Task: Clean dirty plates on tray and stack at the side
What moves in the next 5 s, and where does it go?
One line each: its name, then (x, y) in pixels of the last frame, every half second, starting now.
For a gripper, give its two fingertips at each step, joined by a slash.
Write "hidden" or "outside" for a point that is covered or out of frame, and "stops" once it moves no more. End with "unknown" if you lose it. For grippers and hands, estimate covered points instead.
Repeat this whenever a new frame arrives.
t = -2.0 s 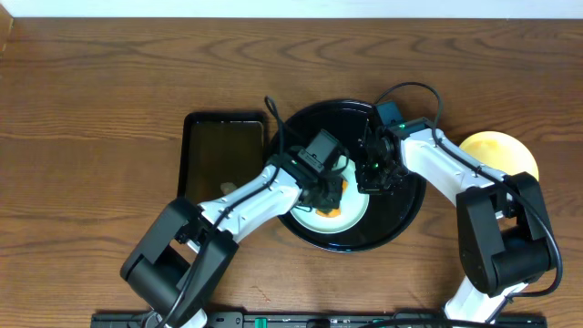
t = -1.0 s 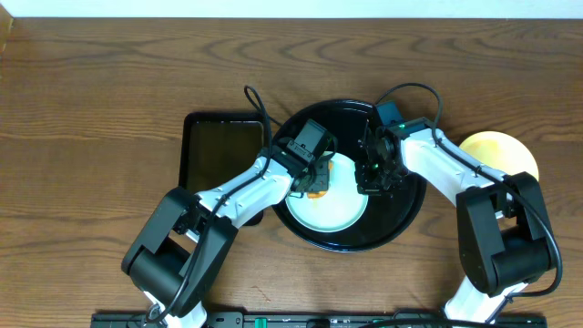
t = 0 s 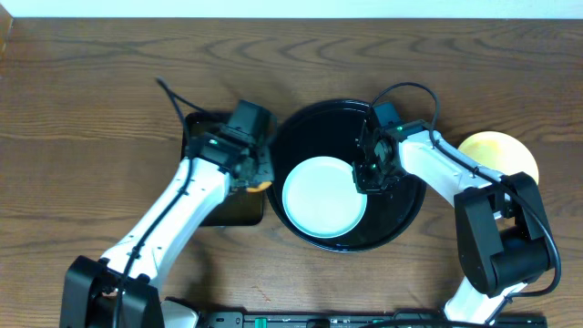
pale green plate: (324, 197) (322, 194) (321, 192) (318, 179) (312, 182) (336, 158) (379, 140) (385, 143) (394, 135) (412, 149) (461, 160)
orange and green sponge: (258, 172) (234, 169) (221, 176) stops
robot's left gripper: (248, 170)/(250, 170) (224, 167)/(226, 167) (207, 180)/(224, 176) (199, 174)/(222, 168) stops
robot's right gripper: (360, 189)/(365, 189) (360, 190)/(360, 190) (359, 189)/(359, 189) (357, 174)/(357, 174) (349, 179)/(349, 179) (373, 159)/(373, 159) (423, 135)/(423, 135) (422, 129)/(422, 129) (432, 127)/(432, 127) (458, 143)/(458, 143) (543, 170)/(543, 170)

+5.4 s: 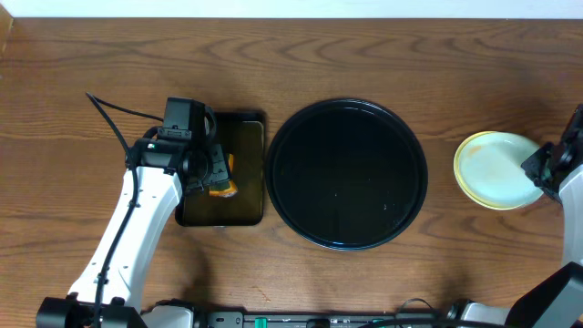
robot's left gripper: (200, 175)/(223, 169) (200, 174)/(233, 170) (194, 203)/(230, 199) (176, 214)/(215, 211) (176, 214)/(215, 211) (177, 214)/(215, 212) (177, 214)/(215, 212) (177, 214)/(215, 212) (177, 214)/(215, 212) (167, 211)/(203, 206) (163, 180)/(202, 179)
robot's right gripper: (544, 174)/(556, 184) (451, 160)/(488, 175) (424, 184)/(470, 189) (435, 203)/(487, 204) (438, 203)/(491, 205) (426, 188)/(481, 178) (417, 189)/(467, 183) stops

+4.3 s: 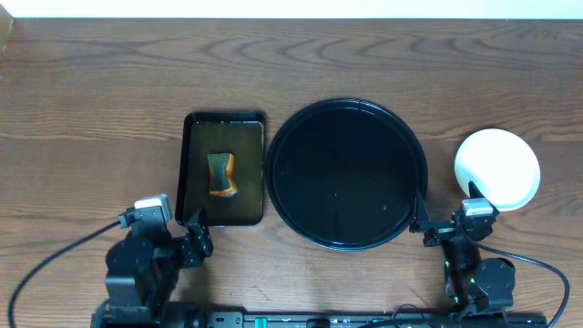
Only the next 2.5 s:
robot's left gripper: (164, 217)/(202, 211) (163, 184)/(200, 182) (172, 187)/(209, 187) stops

